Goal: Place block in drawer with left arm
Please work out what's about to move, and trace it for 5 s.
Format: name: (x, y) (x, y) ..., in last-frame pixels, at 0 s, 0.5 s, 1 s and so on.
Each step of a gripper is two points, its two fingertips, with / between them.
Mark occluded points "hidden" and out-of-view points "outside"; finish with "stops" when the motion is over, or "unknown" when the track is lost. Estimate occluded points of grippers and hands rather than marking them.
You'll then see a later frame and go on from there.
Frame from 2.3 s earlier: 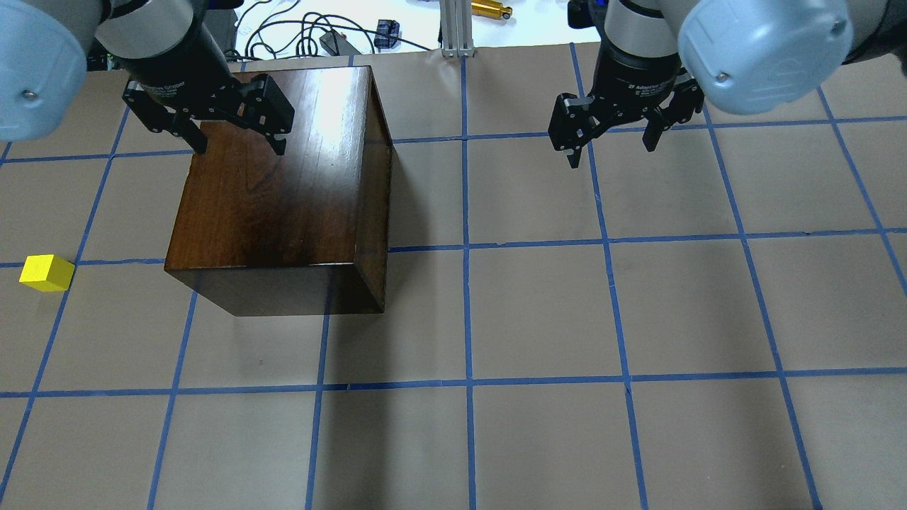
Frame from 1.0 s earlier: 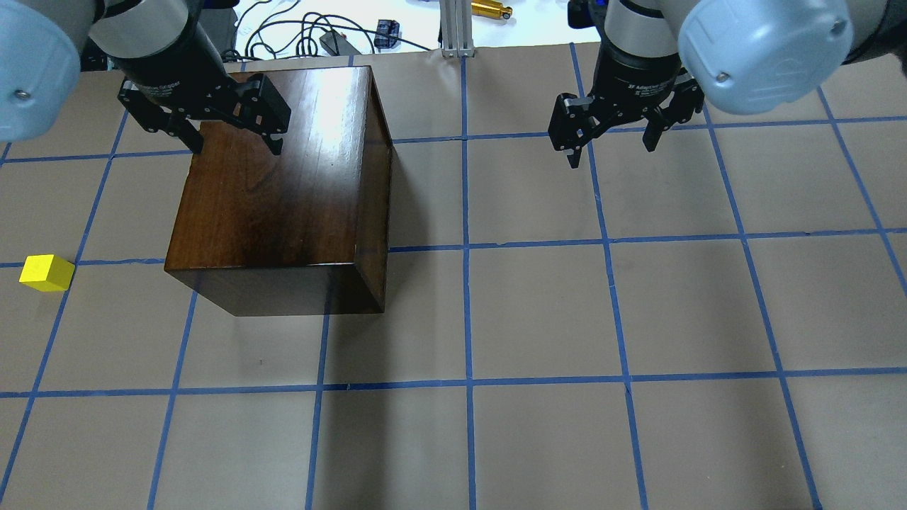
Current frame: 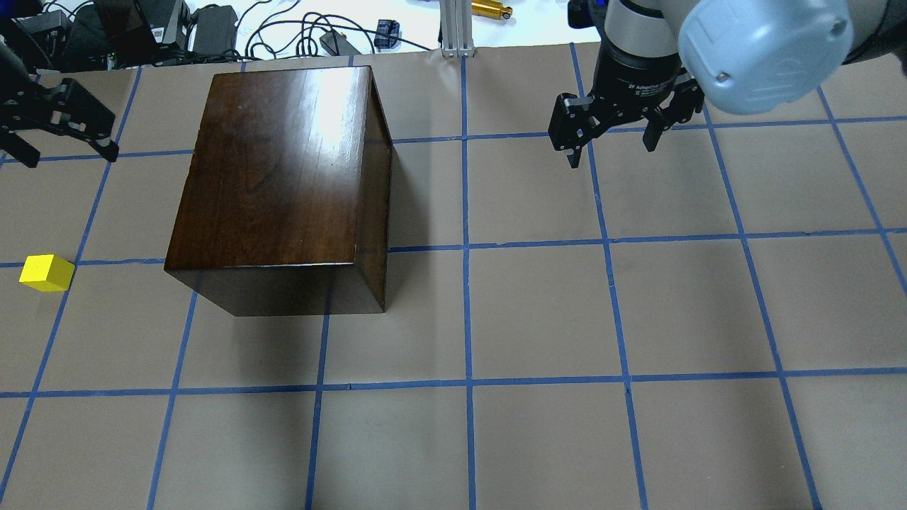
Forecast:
wooden drawer: (264, 188) (264, 188) (264, 188) (264, 188) (264, 188) (264, 188) (264, 188) (260, 188) (247, 189) (222, 191) (198, 192)
robot's left gripper: (43, 161)/(116, 155) outside/(25, 187) outside/(38, 206) (76, 208)/(111, 195) (127, 202)/(158, 188) (157, 194)/(188, 181) (167, 199)/(198, 187) (170, 202)/(201, 190) (155, 203)/(186, 191) (126, 210)/(156, 197) (97, 219)/(126, 205)

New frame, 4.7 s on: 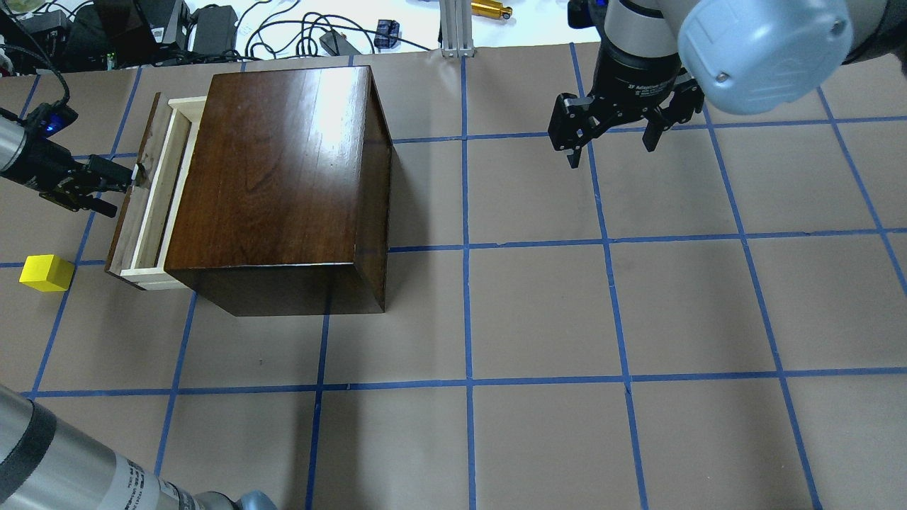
wooden drawer: (208, 191) (189, 193) (177, 194) stops
robot's left gripper: (112, 214)/(143, 200) (85, 222)/(115, 208) (62, 217)/(94, 204) (7, 196)/(47, 183) outside/(24, 172) (25, 164)/(92, 149) (153, 141)/(224, 125) (188, 145)/(260, 134) (147, 139)/(221, 133) (47, 150)/(119, 152) outside/(12, 189)

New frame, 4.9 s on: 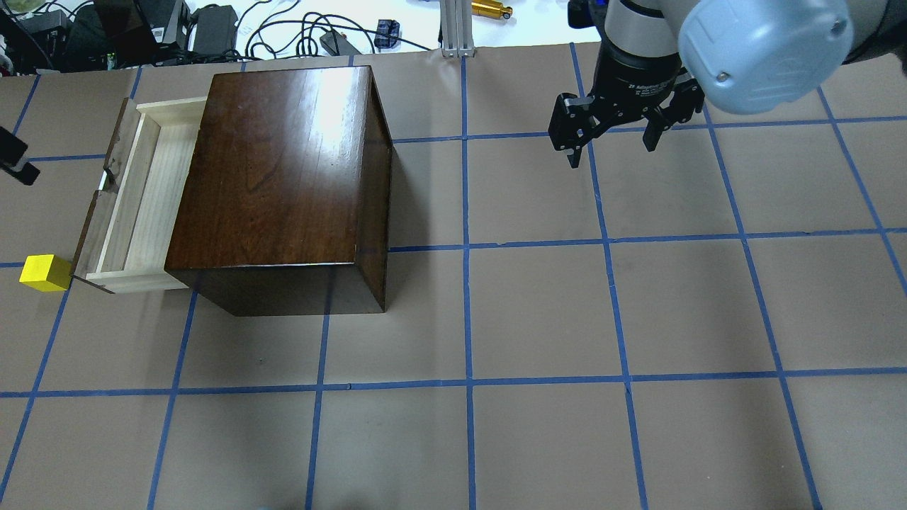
yellow block: (47, 273) (47, 273) (47, 273) (47, 273) (47, 273) (47, 273) (47, 273) (50, 273) (51, 272) (48, 270) (15, 243)
robot's left gripper: outside/(34, 179) outside outside (4, 232)/outside (33, 241)/(18, 287) (51, 250)/(34, 293) (61, 255)/(45, 297) (64, 257)/(48, 298) (65, 266)/(55, 291) (62, 264)/(52, 289) (31, 245)/(22, 272)

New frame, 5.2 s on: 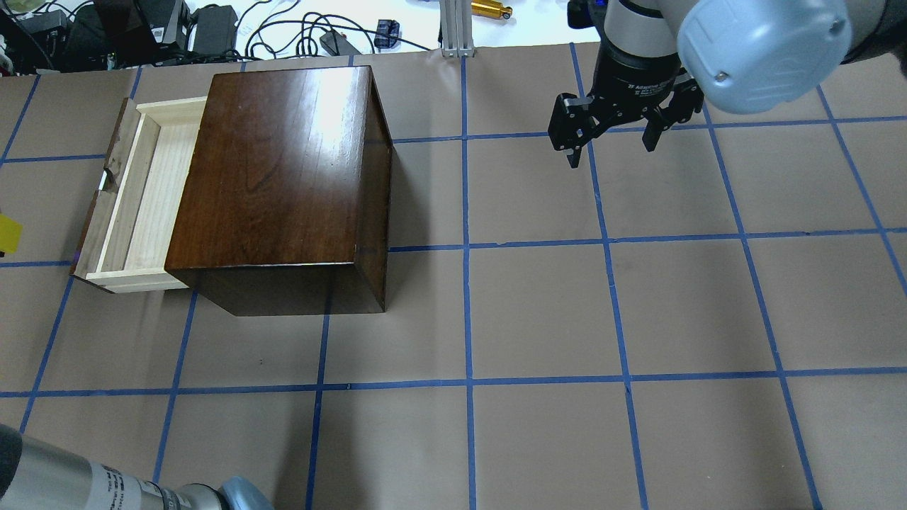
yellow block: (3, 234) (33, 201) (103, 157) (157, 181) (163, 193) stops
robot's left gripper: (13, 229)/(5, 257) (30, 171)/(23, 200) (120, 148)/(114, 175) (169, 180)/(162, 205) (167, 171)/(158, 210) (132, 152)/(122, 204) (95, 163)/(102, 216) (133, 151)/(176, 185) (195, 152)/(262, 162) (202, 157)/(275, 155) (206, 160)/(278, 155)

